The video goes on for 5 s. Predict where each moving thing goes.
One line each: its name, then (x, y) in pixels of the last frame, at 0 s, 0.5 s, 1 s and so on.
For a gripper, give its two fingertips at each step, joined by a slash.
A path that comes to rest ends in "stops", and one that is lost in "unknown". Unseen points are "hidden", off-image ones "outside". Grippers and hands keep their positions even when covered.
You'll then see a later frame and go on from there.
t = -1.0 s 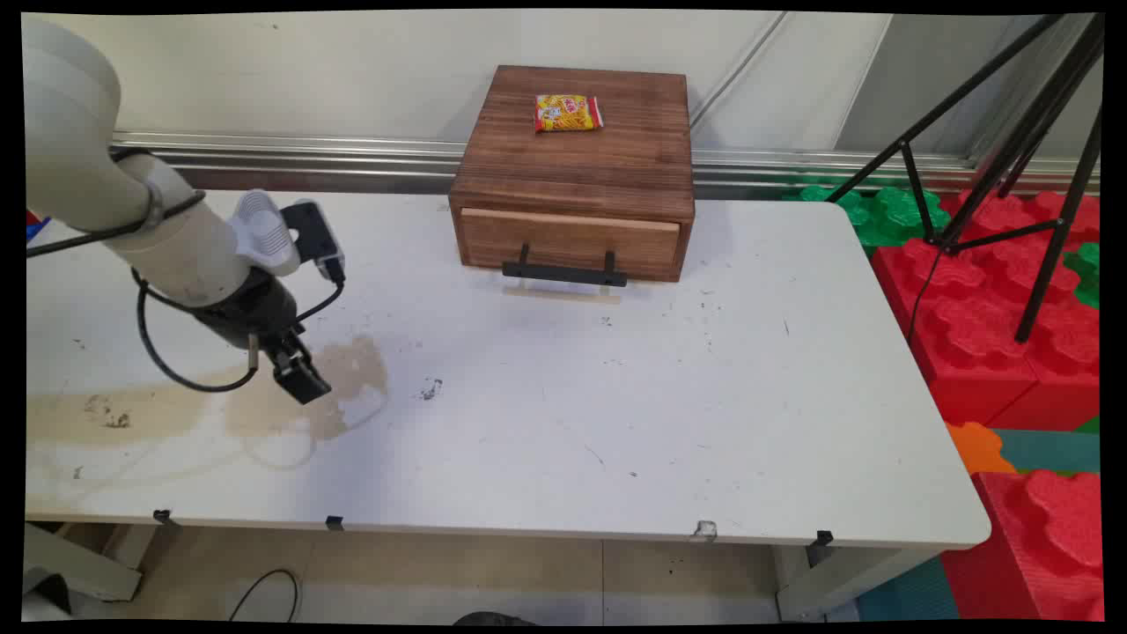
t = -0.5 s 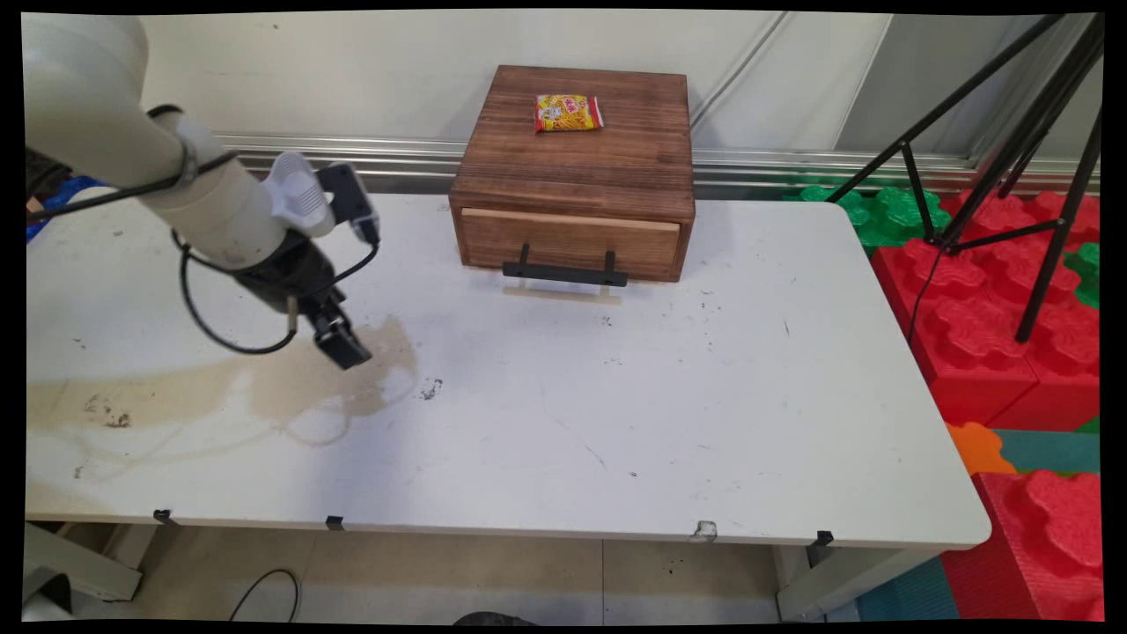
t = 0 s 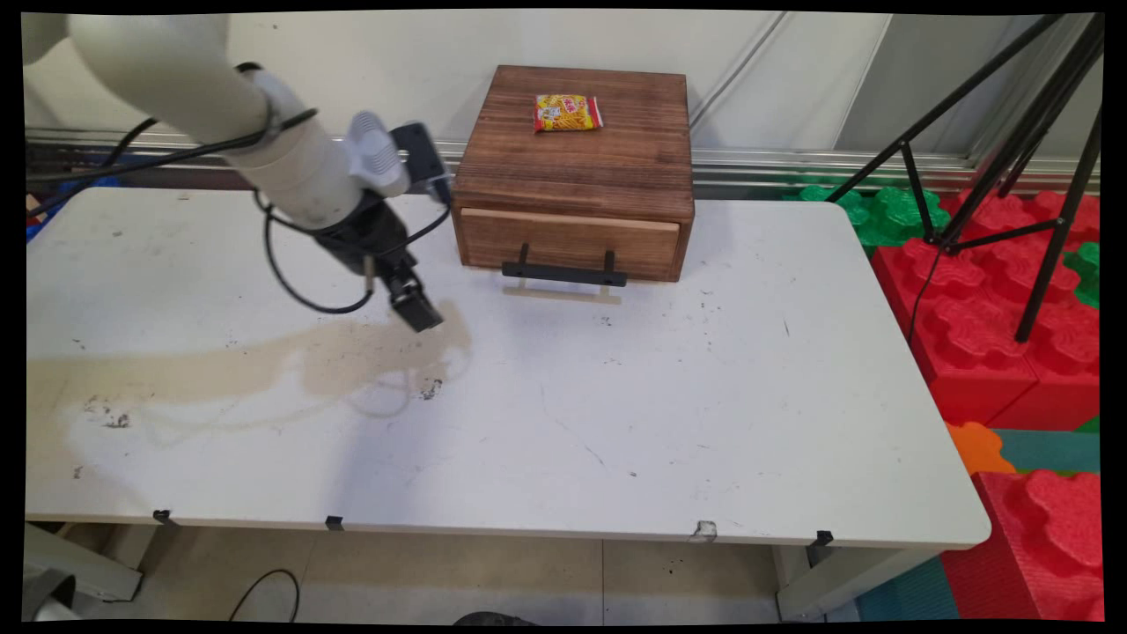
wooden drawer with black handle: (574, 190) (574, 190) (574, 190) (574, 190) (574, 190) (574, 197) (573, 210) (570, 229) (566, 252) (564, 277) (561, 301)
orange and black snack packet: hidden hidden hidden hidden hidden hidden hidden hidden (548, 232) (544, 249) (539, 271)
black robot gripper: (428, 326)/(412, 287) (496, 309)/(480, 271) (533, 309)/(519, 269) (566, 311)/(554, 270) (579, 324)/(567, 275) (586, 336)/(572, 283) (586, 355)/(572, 299) (579, 383)/(567, 324) (572, 417)/(562, 353) (566, 452)/(556, 383) (559, 488)/(551, 414)

